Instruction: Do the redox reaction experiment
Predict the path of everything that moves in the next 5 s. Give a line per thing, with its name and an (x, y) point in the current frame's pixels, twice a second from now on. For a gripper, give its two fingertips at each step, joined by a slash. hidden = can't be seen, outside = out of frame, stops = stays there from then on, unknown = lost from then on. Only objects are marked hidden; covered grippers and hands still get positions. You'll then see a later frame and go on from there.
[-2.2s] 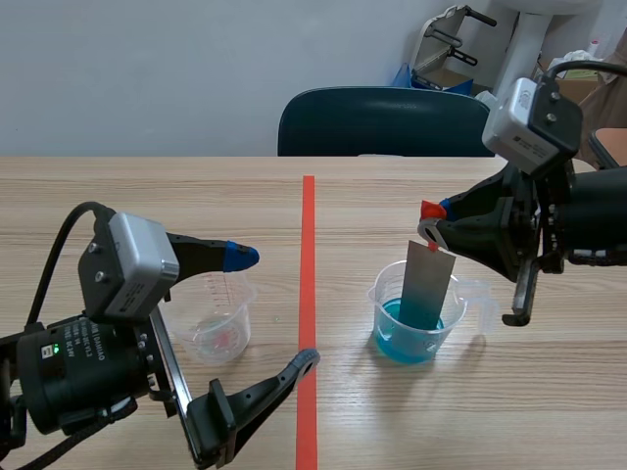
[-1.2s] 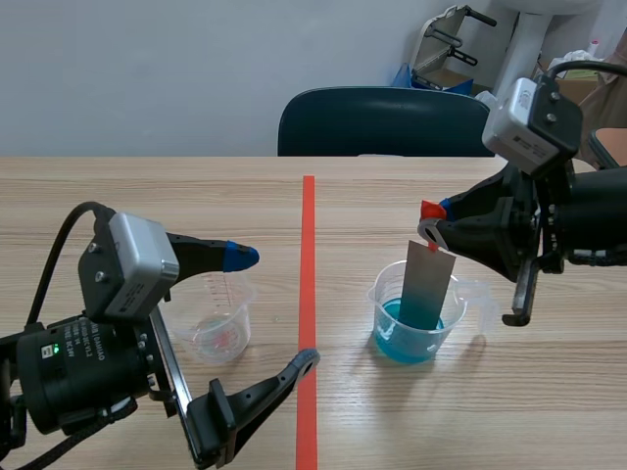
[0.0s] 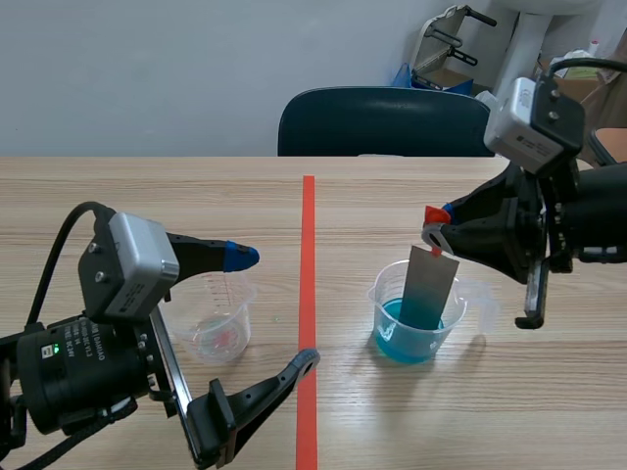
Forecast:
metal plate with red tape tab: (428, 278) (438, 261) (445, 210) (439, 179) stops
robot's right gripper: (433, 230)/(433, 228) (442, 201)/(442, 199) (450, 138)/(450, 136) (448, 91)/(448, 89) (442, 91)/(443, 89) stops

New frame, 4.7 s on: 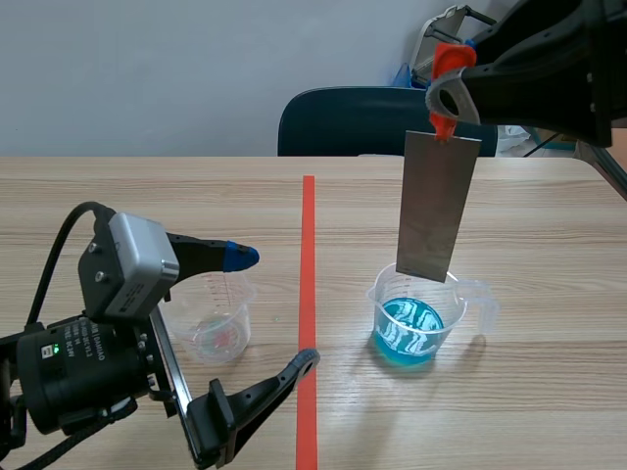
robot's left gripper: (245, 253)/(301, 335) (245, 253)/(301, 335) (271, 302)/(271, 302) (287, 250)/(287, 250) (312, 233)/(312, 233) (322, 224)/(322, 224) (334, 238)/(334, 238) (336, 244)/(336, 244) (327, 256)/(336, 266) (282, 209)/(346, 289) (134, 239)/(186, 337)

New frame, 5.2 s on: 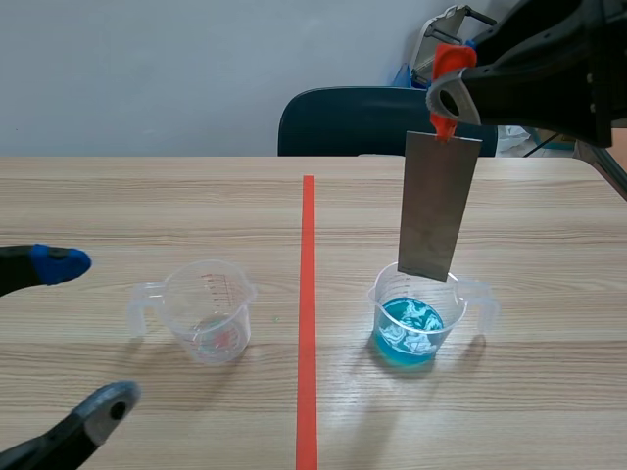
metal plate with red tape tab: (438, 183) (438, 183) (438, 183) (438, 183) (438, 183) (438, 183) (438, 183) (438, 184) (424, 157) (354, 120) (253, 136)
robot's left gripper: (61, 258)/(106, 366) outside outside outside outside outside outside outside stops
robot's right gripper: (443, 92)/(443, 90) (443, 92)/(443, 90) (443, 92)/(443, 90) (443, 92)/(443, 90) (443, 92)/(443, 90) (443, 92)/(443, 90) (443, 92)/(443, 90) (443, 92)/(443, 90) (431, 94)/(431, 92) (356, 20)/(357, 18) (229, 31)/(230, 29)

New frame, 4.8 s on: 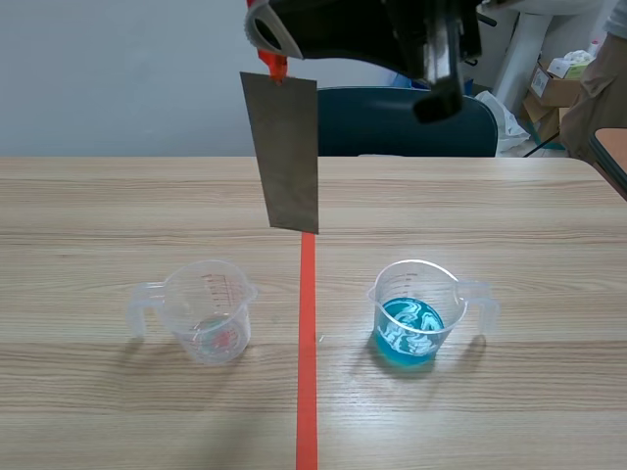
metal plate with red tape tab: (282, 126) (210, 152) (167, 174) (154, 182) (146, 187) (146, 188) (157, 187) (160, 184) (158, 185) (158, 187) (169, 213)
robot's right gripper: (266, 22)/(267, 20) (179, 48)/(180, 46) (125, 87)/(126, 85) (97, 93)/(98, 92) (97, 93)/(99, 92) (98, 94)/(99, 93) (105, 96)/(106, 95) (117, 100)/(118, 98) (112, 93)/(113, 92) (117, 94)/(118, 93) (138, 134)/(139, 133)

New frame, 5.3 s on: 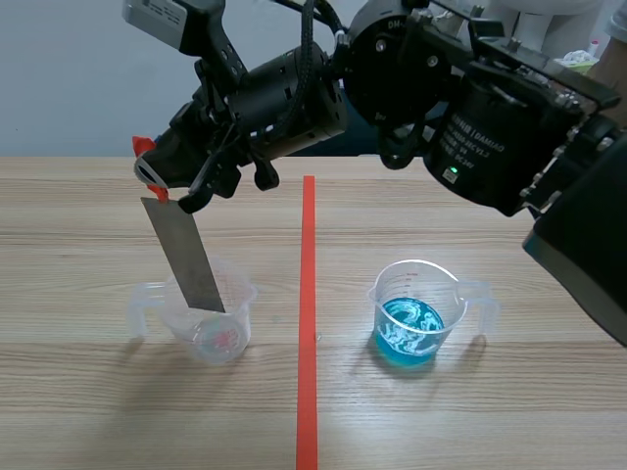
metal plate with red tape tab: (181, 239) (195, 272) (199, 276) (189, 291) (174, 310) stops
robot's right gripper: (146, 164)/(147, 163) (165, 213)/(166, 211) (166, 214)/(167, 212) (144, 272)/(185, 197) (121, 297)/(161, 215) (117, 295)/(158, 212) (117, 295)/(158, 212) (117, 295)/(158, 212) (117, 295)/(158, 212) (112, 292)/(155, 210) (106, 266)/(164, 173)

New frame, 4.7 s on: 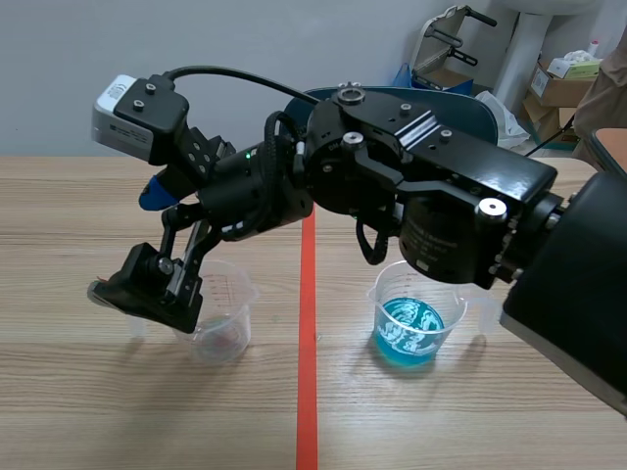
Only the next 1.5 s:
metal plate with red tape tab: (172, 308) (172, 313) (172, 317) (172, 321)
robot's left gripper: outside outside outside (77, 187)/(152, 267)
robot's right gripper: (101, 285)/(148, 202) (165, 225)/(234, 130) (349, 234)/(430, 142) (421, 254)/(515, 153)

